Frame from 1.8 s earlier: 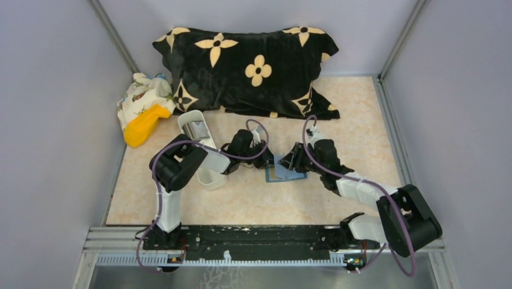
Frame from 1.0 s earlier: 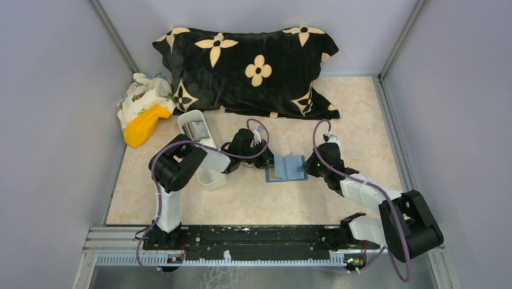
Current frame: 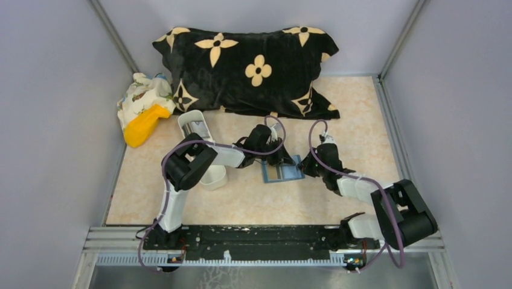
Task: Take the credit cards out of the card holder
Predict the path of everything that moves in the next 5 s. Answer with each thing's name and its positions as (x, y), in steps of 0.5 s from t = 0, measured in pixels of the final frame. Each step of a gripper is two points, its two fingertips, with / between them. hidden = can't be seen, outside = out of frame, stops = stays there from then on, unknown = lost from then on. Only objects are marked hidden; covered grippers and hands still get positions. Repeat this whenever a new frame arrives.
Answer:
robot's left gripper: (294, 164)/(295, 164) (294, 165)/(295, 165) (292, 164)/(293, 164) (286, 153)/(287, 153) (257, 170)/(263, 169) (262, 164)/(267, 162) (265, 161)/(269, 160) (266, 162)/(270, 161) (267, 162)/(271, 161) (267, 163)/(270, 162) (269, 157)/(272, 157)
robot's right gripper: (298, 165)/(298, 165) (303, 161)/(303, 161) (292, 168)/(292, 168) (286, 171)/(286, 171) (285, 170)/(285, 170) (286, 170)/(286, 170) (284, 162)/(284, 162) (283, 164)/(288, 165) (283, 164)/(289, 165) (280, 162)/(285, 163) (280, 161)/(284, 162)

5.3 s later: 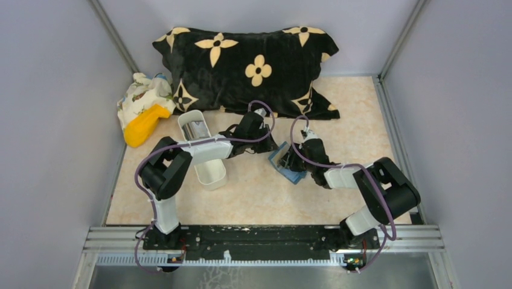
blue card holder: (290, 163) (294, 165) (297, 165) (298, 165) (298, 165) (296, 159) (291, 152) (289, 153) stops
robot's left gripper: (276, 149)/(279, 149) (270, 148)/(273, 147) (270, 156)/(273, 155) (270, 157)/(273, 156) (269, 158)/(272, 157) (267, 156)/(269, 156) (264, 145)/(266, 145) (274, 126)/(276, 126) (269, 148)/(271, 149) (269, 150)/(271, 150) (273, 152)/(275, 152)
robot's right gripper: (278, 162)/(283, 163) (281, 163)/(286, 164) (293, 160)/(297, 161) (297, 150)/(299, 150) (302, 158)/(302, 158) (298, 152)/(298, 152) (292, 145)/(292, 145) (288, 148)/(288, 148) stops

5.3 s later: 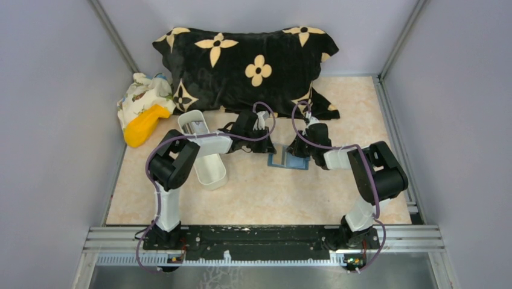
robot's left gripper: (274, 152)/(276, 152) (284, 148)/(286, 148) (291, 149)/(293, 150) (292, 153)/(294, 153) (289, 148)/(291, 148) (278, 140)/(280, 140) (271, 142)/(277, 143) (277, 141)/(283, 142) (285, 146)/(290, 147) (287, 159)/(292, 159) (284, 163)/(289, 163)
robot's right gripper: (286, 150)/(286, 150) (287, 151)/(287, 151) (297, 149)/(299, 150) (300, 151)/(302, 152) (295, 156)/(297, 157) (277, 157)/(279, 157) (271, 157)/(283, 157) (288, 153)/(291, 154) (297, 164)/(297, 164) (298, 162)/(299, 162) (298, 160)/(304, 162)

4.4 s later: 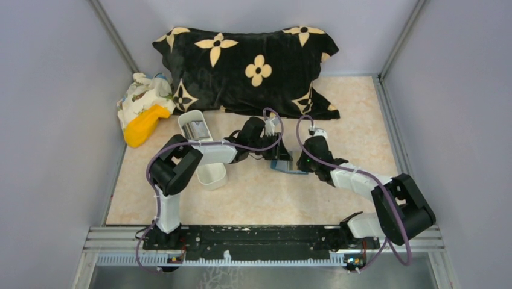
blue card holder: (290, 160) (288, 161) (286, 161) (283, 160) (281, 159) stops
robot's left gripper: (287, 159)/(292, 159) (284, 162)/(289, 162) (284, 164)/(289, 164) (284, 163)/(288, 163) (282, 163)/(286, 162) (284, 157)/(287, 156) (275, 159)/(279, 159) stops
robot's right gripper: (298, 163)/(298, 163) (299, 160)/(304, 161) (301, 161)/(301, 161) (298, 161)/(298, 161) (295, 159)/(295, 159) (291, 160)/(292, 161) (297, 164)/(297, 164) (296, 162)/(296, 162) (292, 162)/(292, 162) (286, 159)/(286, 159) (283, 157)/(283, 157)

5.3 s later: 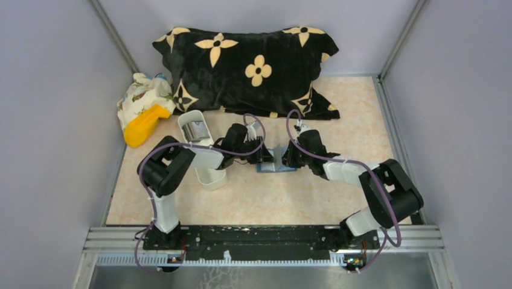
robot's left gripper: (271, 160)/(275, 160) (269, 156)/(272, 156) (261, 150)/(265, 149) (258, 147)/(262, 147) (259, 156)/(262, 156) (259, 159)/(262, 159) (244, 151)/(247, 150) stops
robot's right gripper: (280, 161)/(280, 161) (278, 162)/(278, 162) (268, 162)/(268, 162) (269, 164)/(269, 164) (279, 158)/(279, 158) (270, 152)/(280, 151) (263, 156)/(277, 154) (260, 158)/(275, 155) (260, 159)/(273, 156) (260, 159)/(273, 156) (262, 158)/(269, 156)

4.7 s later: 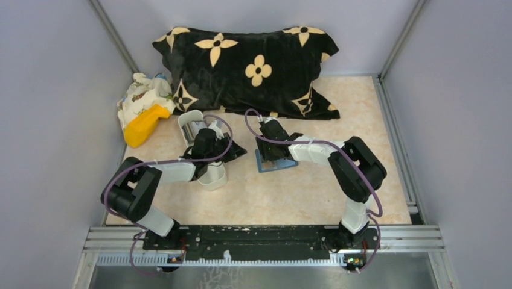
robot's left gripper: (243, 151)/(246, 151) (244, 152)/(246, 151) (245, 152)/(247, 152) (246, 152)/(248, 151) (250, 147)/(252, 146) (264, 145)/(266, 144) (265, 155)/(267, 154) (271, 160)/(274, 158) stops
robot's right gripper: (262, 158)/(272, 156) (262, 157)/(268, 156) (264, 156)/(268, 156) (269, 154)/(271, 154) (273, 154)/(274, 154) (274, 155)/(275, 155) (275, 155)/(276, 155) (273, 155)/(275, 155) (271, 151)/(284, 150) (280, 154)/(280, 154) (280, 159)/(280, 159)

